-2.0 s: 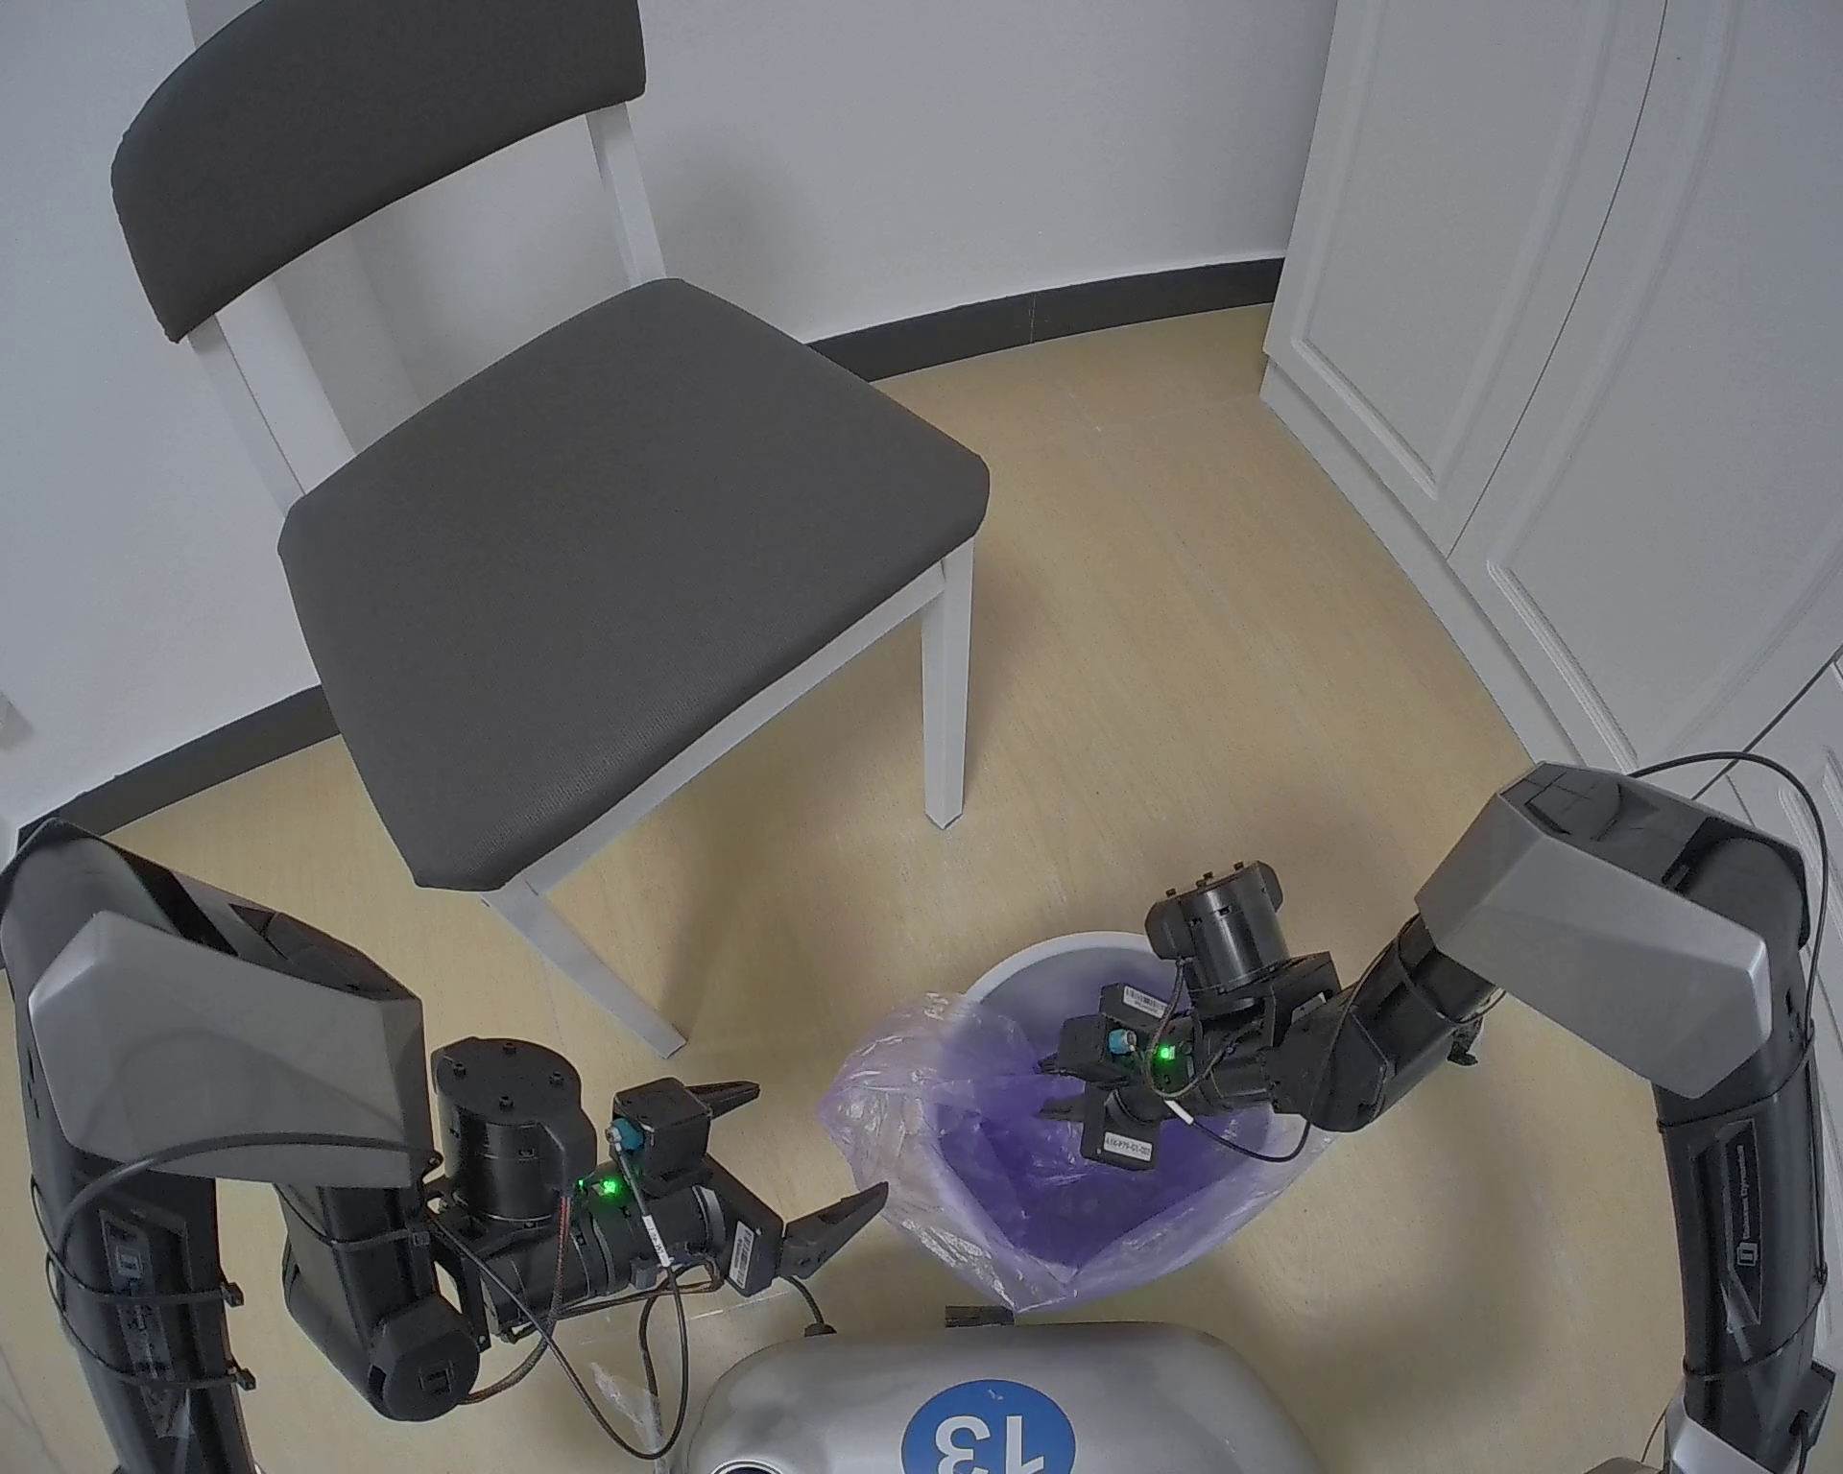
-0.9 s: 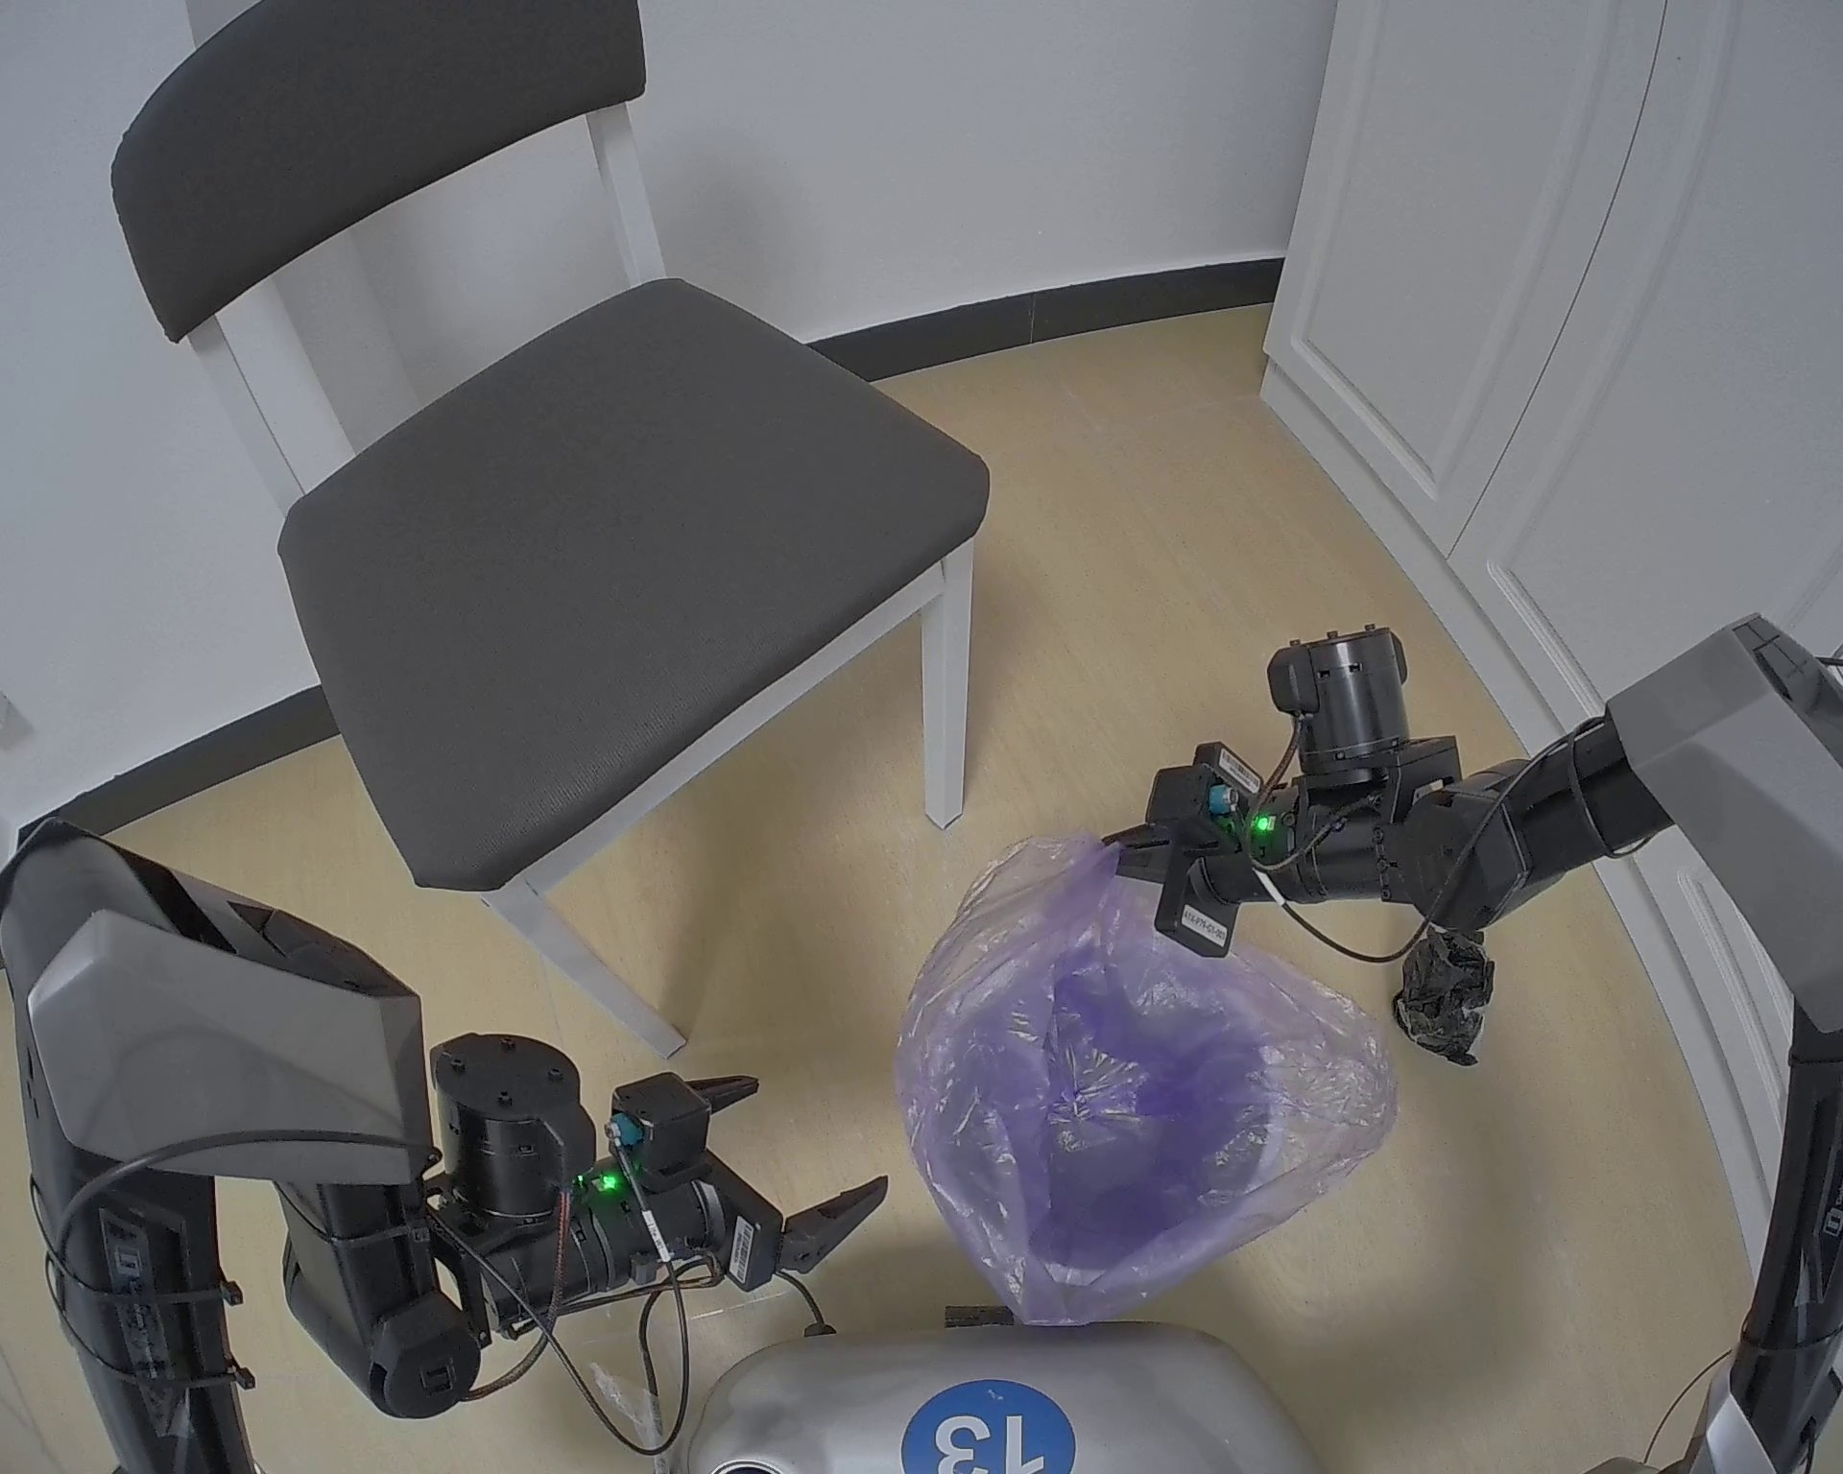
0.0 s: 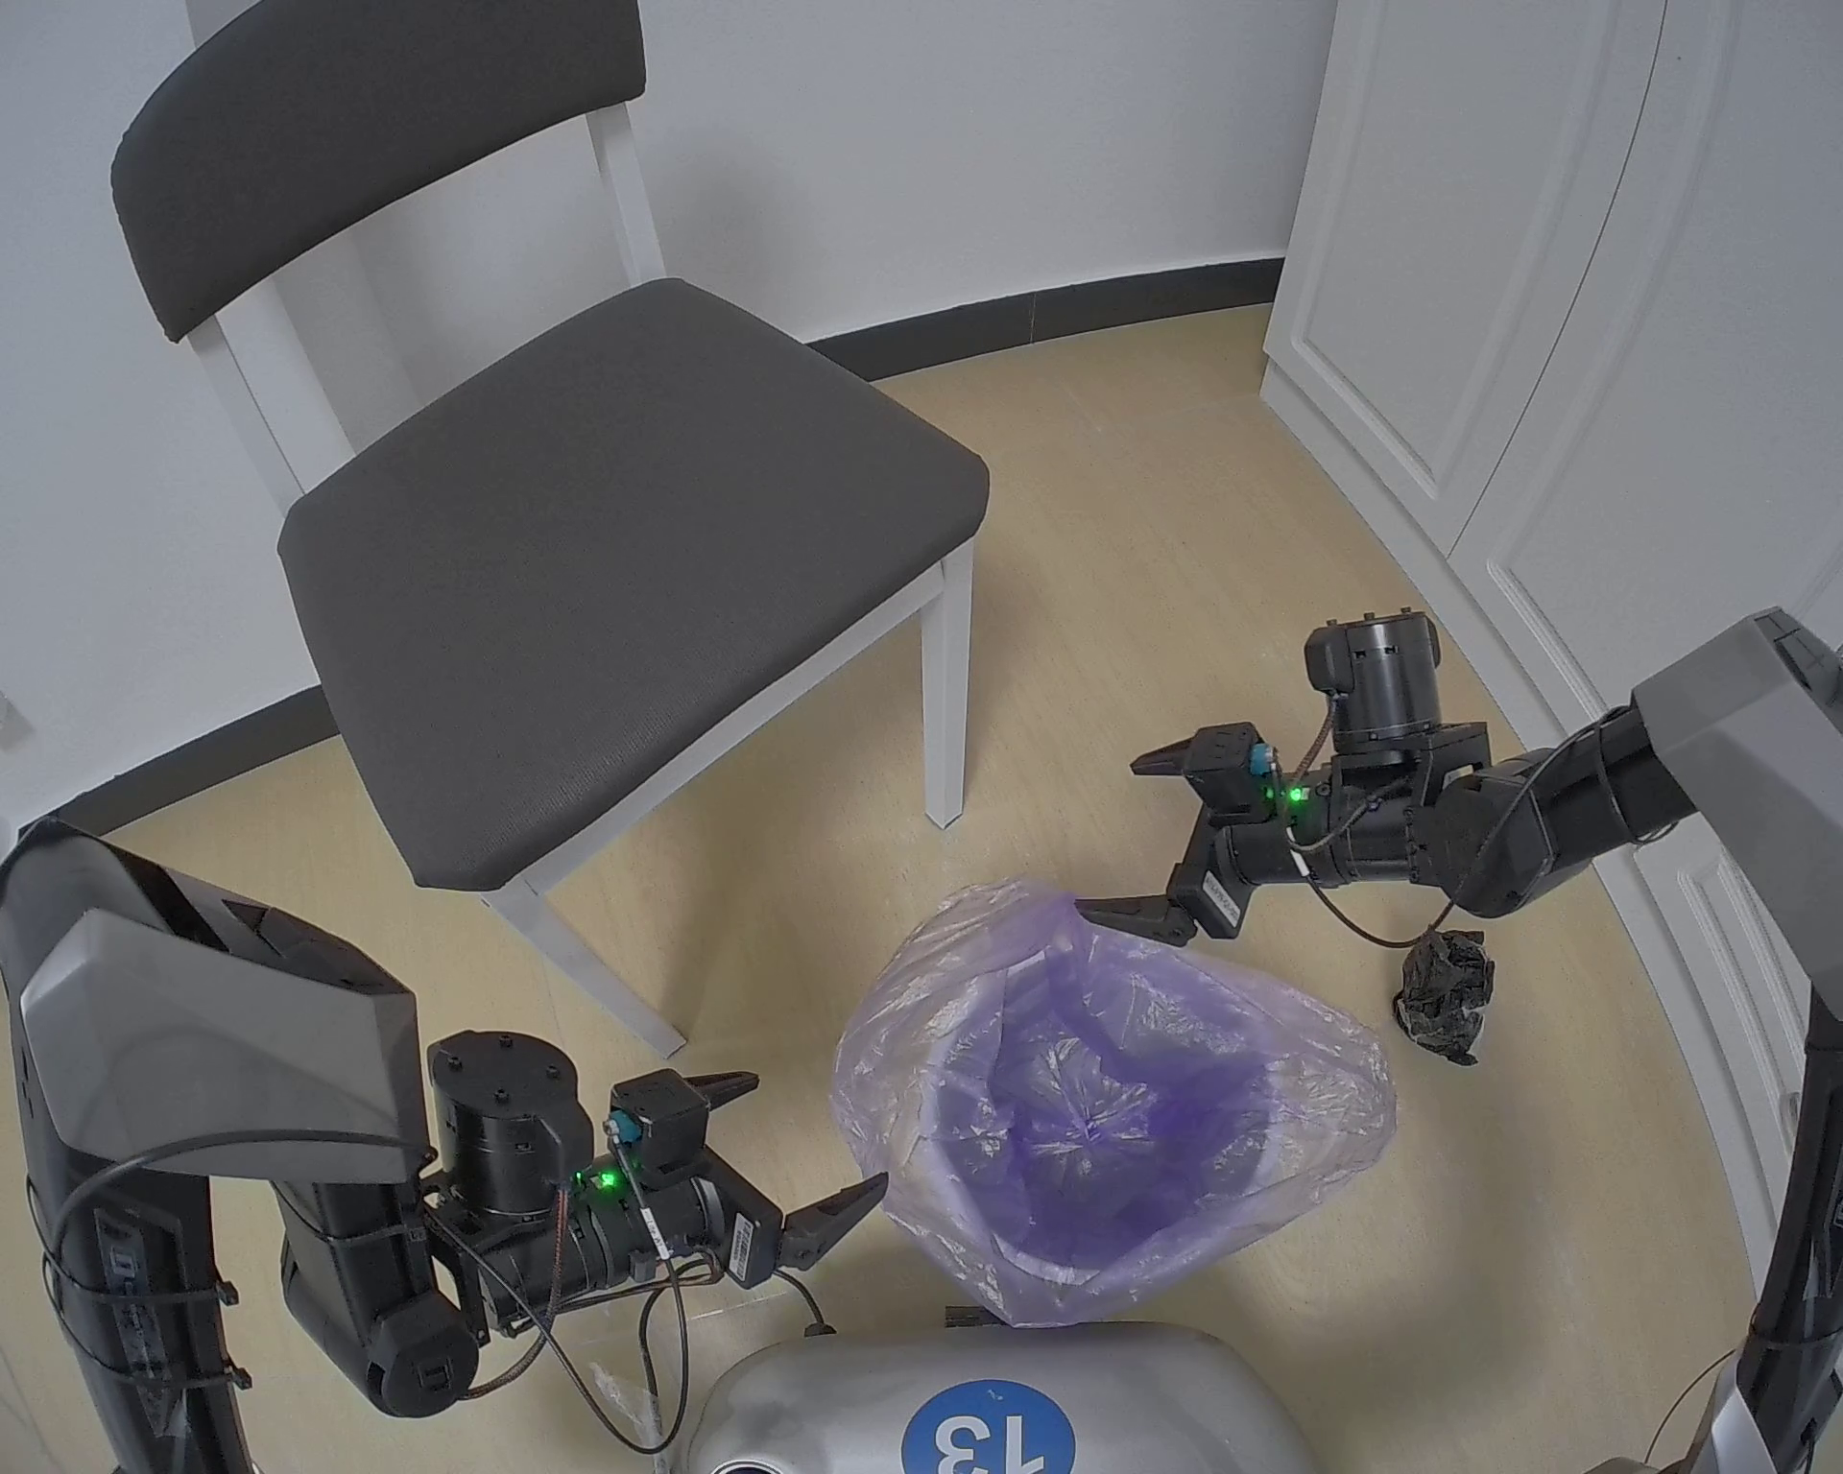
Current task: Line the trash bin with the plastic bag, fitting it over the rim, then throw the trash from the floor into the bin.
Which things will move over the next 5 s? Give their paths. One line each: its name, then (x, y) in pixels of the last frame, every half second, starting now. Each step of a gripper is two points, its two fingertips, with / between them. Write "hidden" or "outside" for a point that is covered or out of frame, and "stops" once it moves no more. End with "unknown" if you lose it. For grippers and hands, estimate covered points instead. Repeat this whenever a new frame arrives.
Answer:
robot's left gripper: (759, 1089)/(882, 1190) (798, 963)/(930, 1061) (852, 930)/(978, 1024) (868, 932)/(988, 1019) (932, 943)/(939, 948) (926, 924)/(932, 928) (901, 905)/(907, 908) (897, 884)/(904, 887) (905, 913)/(911, 916) (891, 970)/(897, 973) (885, 968)/(890, 971)
robot's right gripper: (1084, 909)/(1142, 781) (1183, 1028)/(1243, 887) (1245, 1047)/(1299, 907) (1252, 1075)/(1302, 933) (1239, 1077)/(1288, 939) (1261, 997)/(1263, 990) (1279, 951)/(1281, 945) (1256, 945)/(1259, 940) (1254, 953)/(1256, 948) (1260, 980)/(1263, 974) (1252, 1010)/(1293, 932)

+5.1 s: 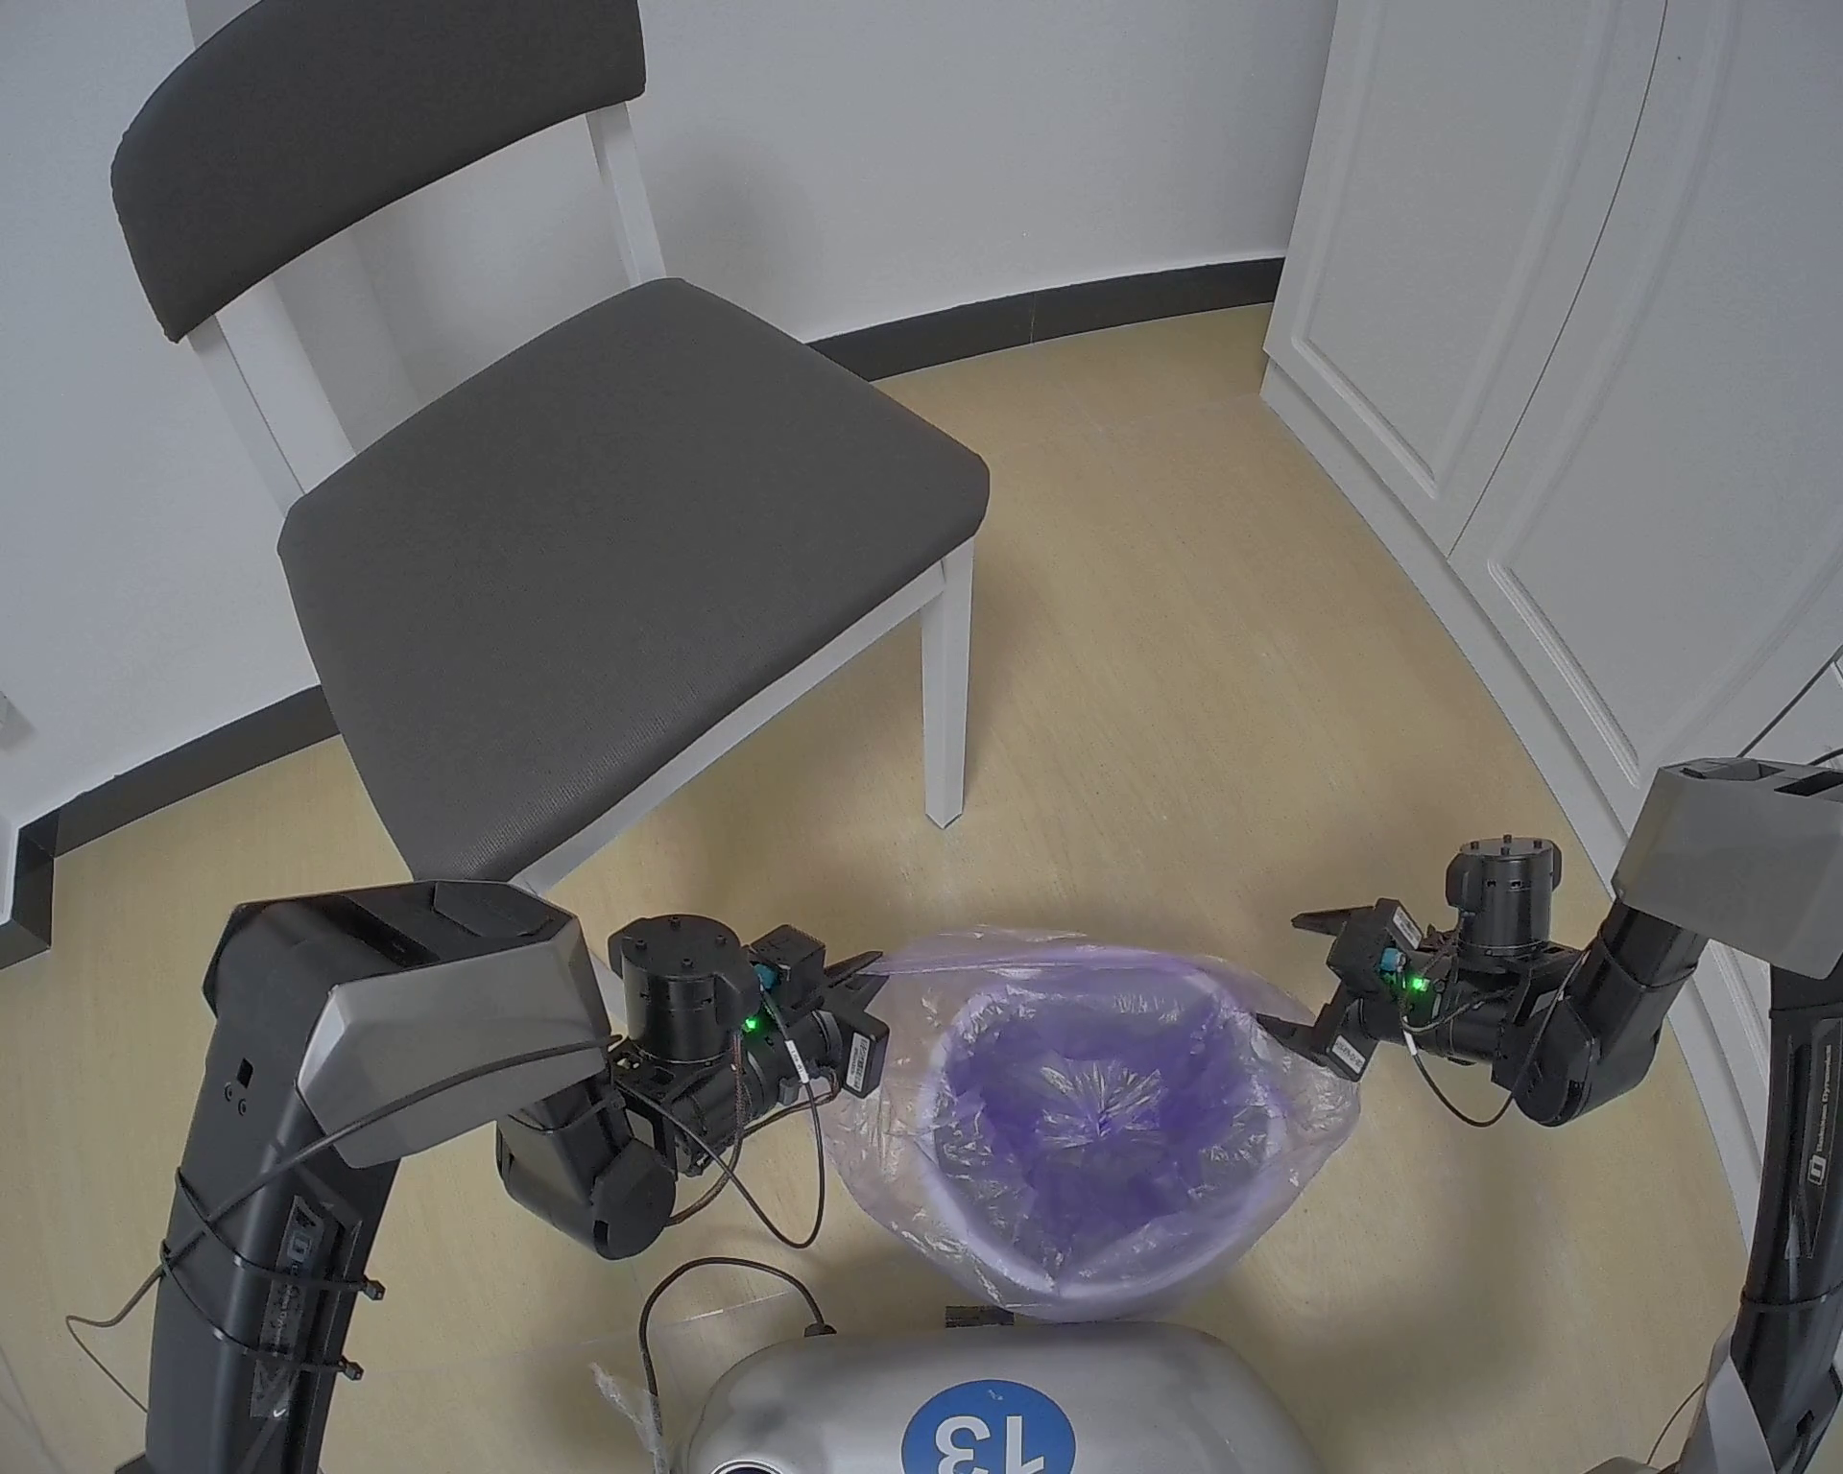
robot's left gripper: (884, 967)/(890, 971) (814, 924)/(929, 988) (783, 983)/(899, 1054) (780, 981)/(890, 1044) (775, 1008)/(881, 1070) (749, 1015)/(856, 1076) (742, 1002)/(856, 1071) (737, 1031)/(854, 1103) (745, 1020)/(865, 1091) (735, 1007)/(858, 1079) (723, 1009)/(847, 1082)
robot's right gripper: (1249, 1016)/(1303, 914) (1270, 1030)/(1337, 907) (1280, 1081)/(1345, 959) (1254, 1093)/(1313, 980) (1249, 1091)/(1299, 981) (1263, 1109)/(1313, 999) (1295, 1079)/(1351, 956) (1216, 1118)/(1288, 967) (1080, 1338)/(1131, 1189) (1090, 1365)/(1123, 1227) (1104, 1310)/(1128, 1165)

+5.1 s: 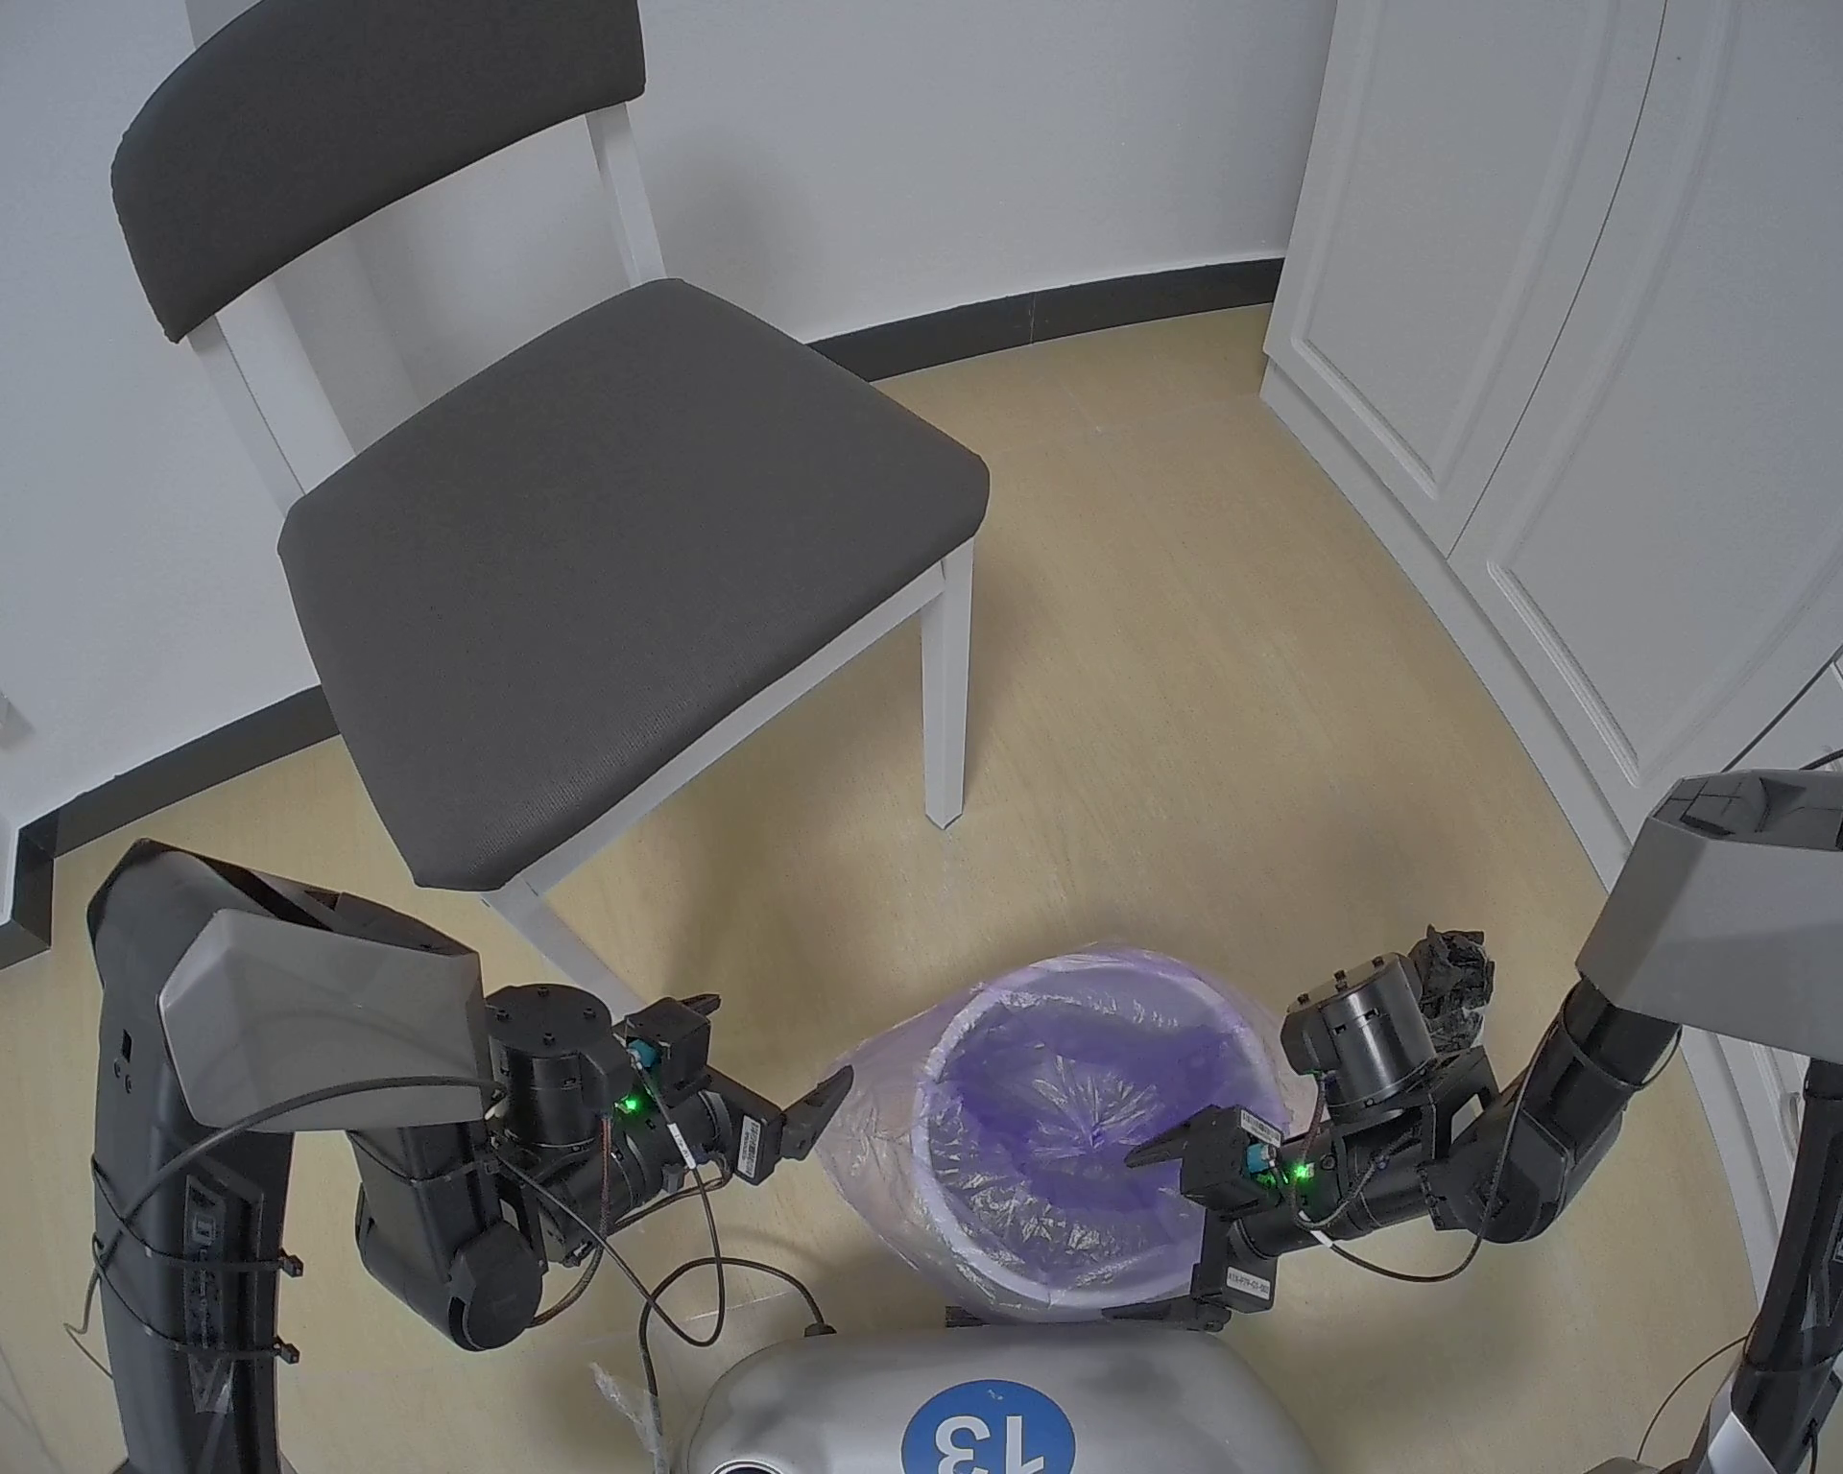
purple plastic bag: (1077, 1134) (1077, 1134) (1077, 1134) (1082, 1137) (1081, 1145) (1078, 1123) (1074, 1083) (1071, 1067) stops
white round trash bin: (1097, 1134) (1097, 1134) (1097, 1134) (1097, 1134) (1097, 1132) (1092, 1107) (1083, 1067) (1081, 1051) stops
robot's right gripper: (1111, 1314)/(1134, 1170) (1134, 1334)/(1152, 1194) (1151, 1271)/(1152, 1263) (1168, 1291)/(1168, 1285) (1153, 1361)/(1153, 1355) (1168, 1300)/(1169, 1294) (1179, 1214)/(1180, 1209) (1178, 1249)/(1179, 1243) (1173, 1220)/(1177, 1203) (1187, 1290)/(1213, 1163) (1284, 1251)/(1323, 1114)

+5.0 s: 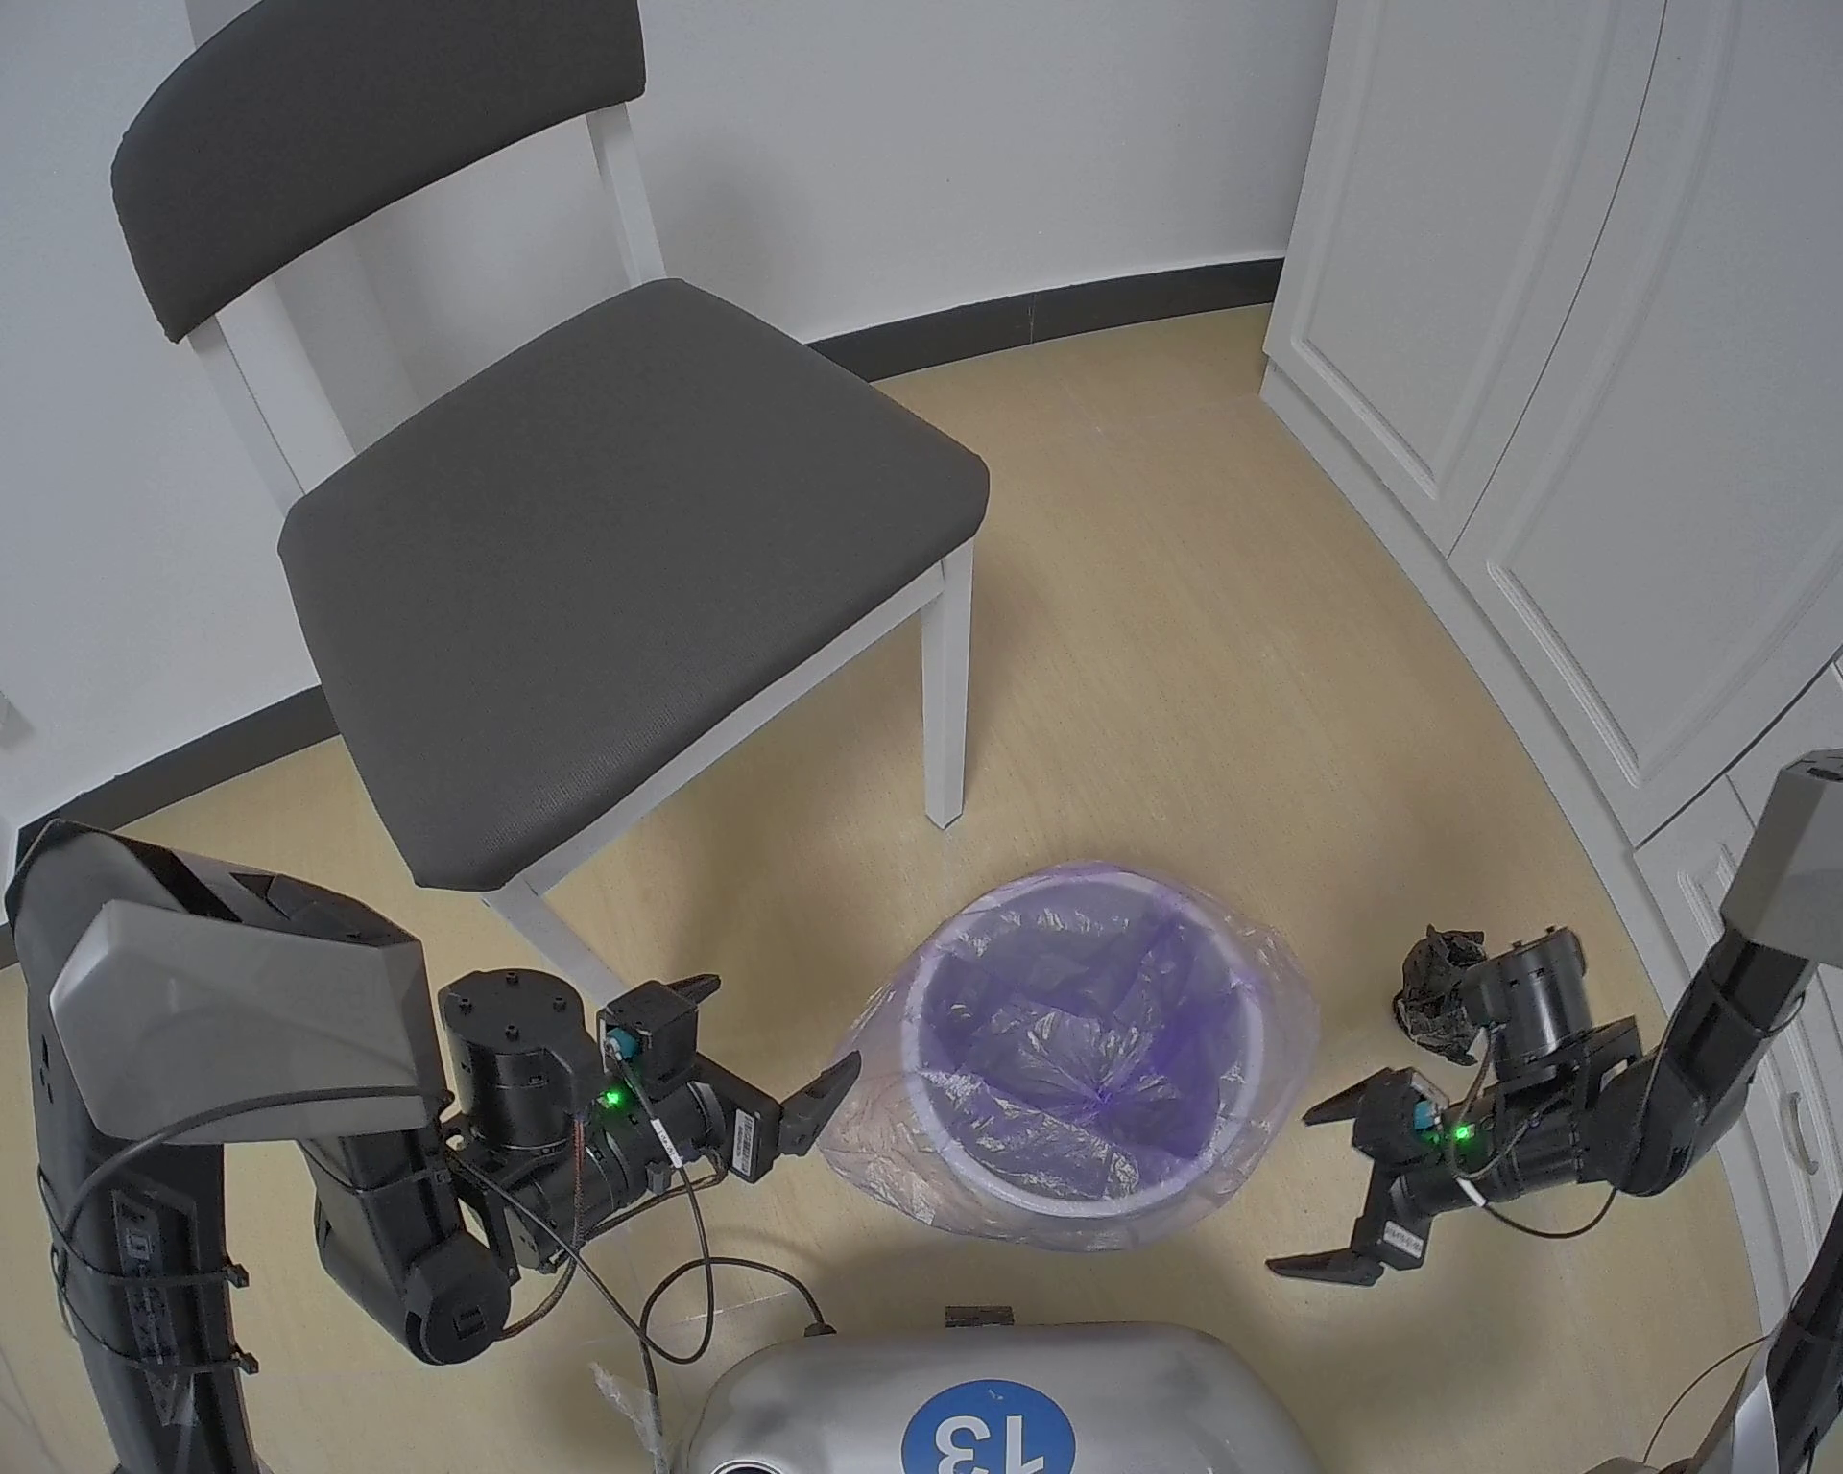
robot's left gripper: (720, 990)/(853, 1070) (716, 992)/(852, 1074) (755, 963)/(895, 1048) (826, 947)/(967, 1035) (844, 919)/(989, 1003) (834, 925)/(988, 1019) (837, 927)/(996, 1033) (837, 1000)/(976, 1133) (934, 970)/(1006, 1131) (974, 1004)/(1012, 1161) (1013, 1020)/(1047, 1165)
robot's right gripper: (1284, 1251)/(1323, 1114) (1300, 1069)/(1354, 955) (1244, 1002)/(1294, 904) (1236, 1055)/(1281, 955) (1317, 959)/(1390, 854) (1401, 869)/(1509, 795) (1340, 998)/(1447, 917) (1442, 1028)/(1545, 935) (1492, 1046)/(1585, 942) (1544, 1068)/(1609, 938) (1556, 1051)/(1621, 929)

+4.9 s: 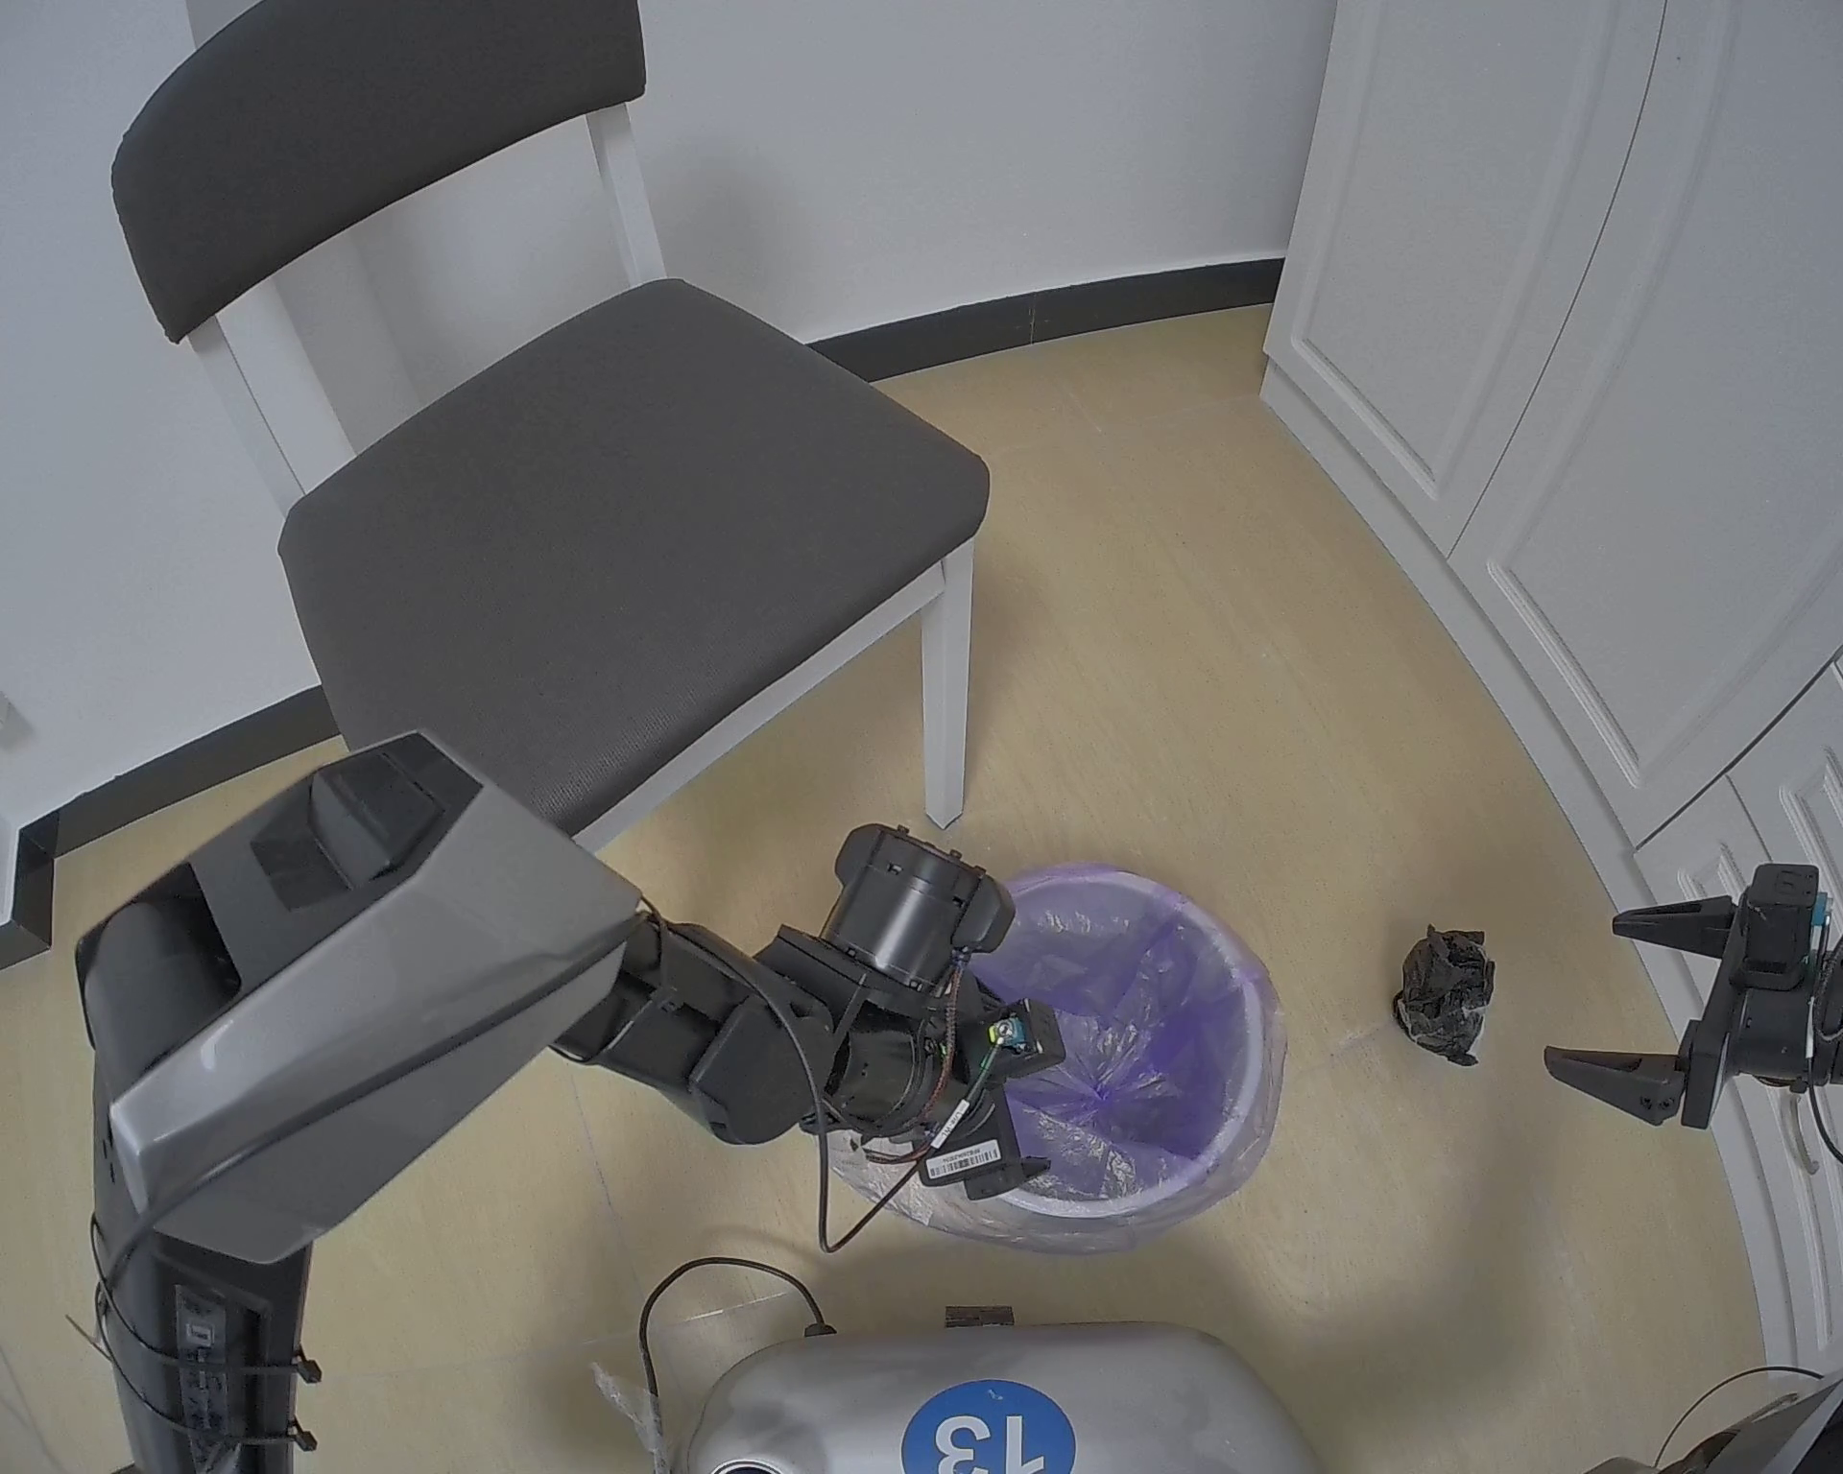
robot's left gripper: (1007, 1019)/(1041, 1166) (1015, 1051)/(1048, 1191) (1033, 1101)/(1043, 1145) (1023, 1153)/(1025, 1160) (1033, 1216)/(1036, 1223) (1048, 1261)/(1051, 1268) (1076, 1224)/(1080, 1229) (1080, 1223)/(1084, 1229) (1069, 1219)/(1098, 1271) (1041, 1199)/(1106, 1314) (1012, 1195)/(1089, 1317)

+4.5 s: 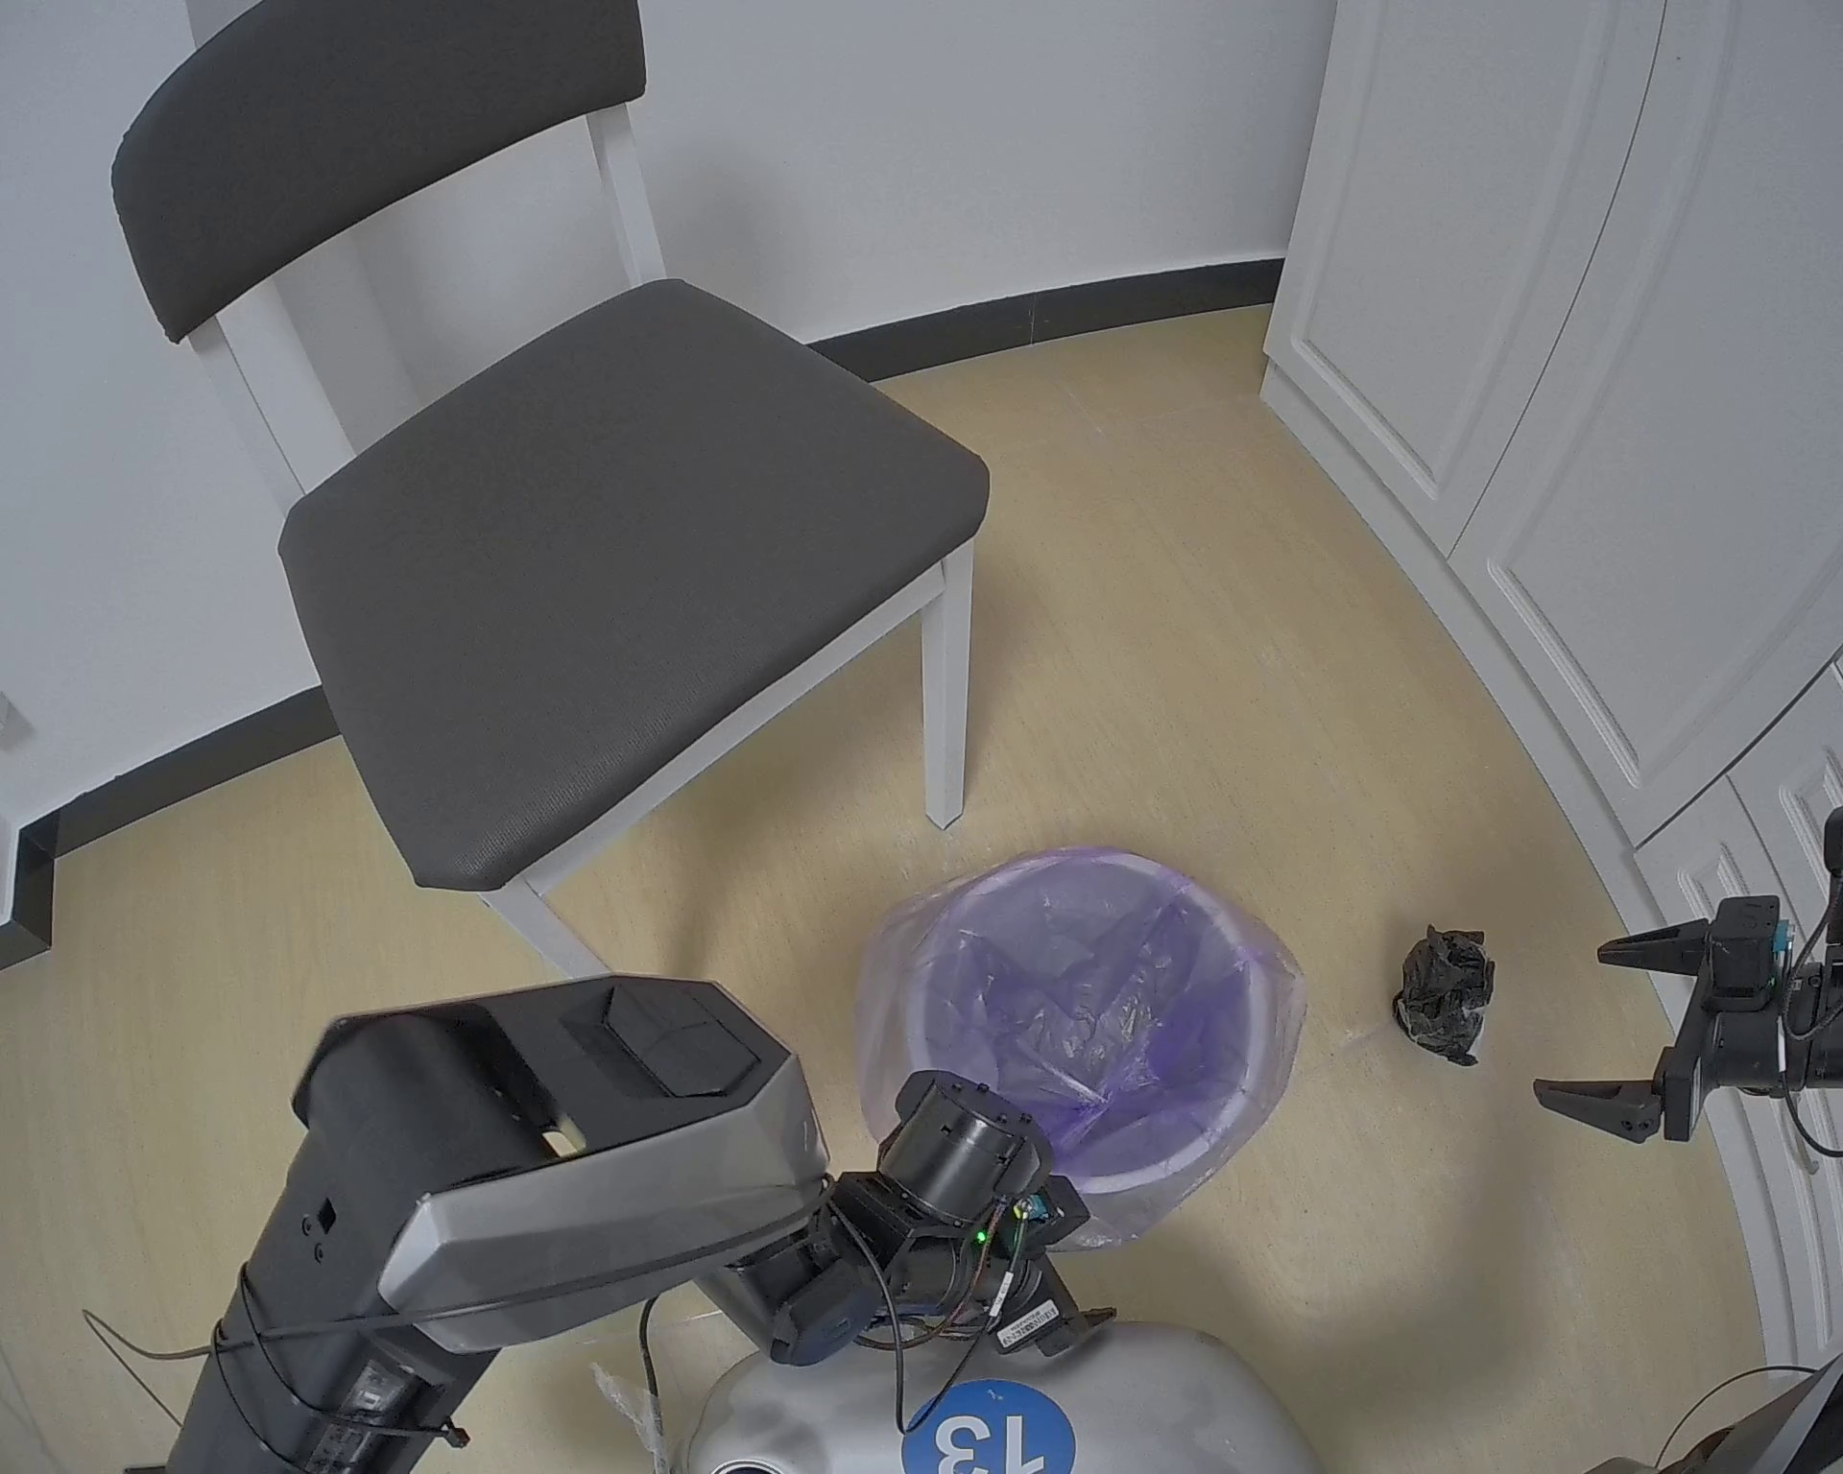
robot's left gripper: (1041, 1199)/(1106, 1314) (1012, 1195)/(1089, 1317) (894, 1186)/(982, 1304) (839, 1062)/(942, 1180) (825, 845)/(940, 945) (842, 837)/(954, 930) (890, 849)/(1002, 948) (888, 870)/(997, 967) (837, 843)/(948, 934) (823, 820)/(936, 908) (805, 823)/(916, 902)

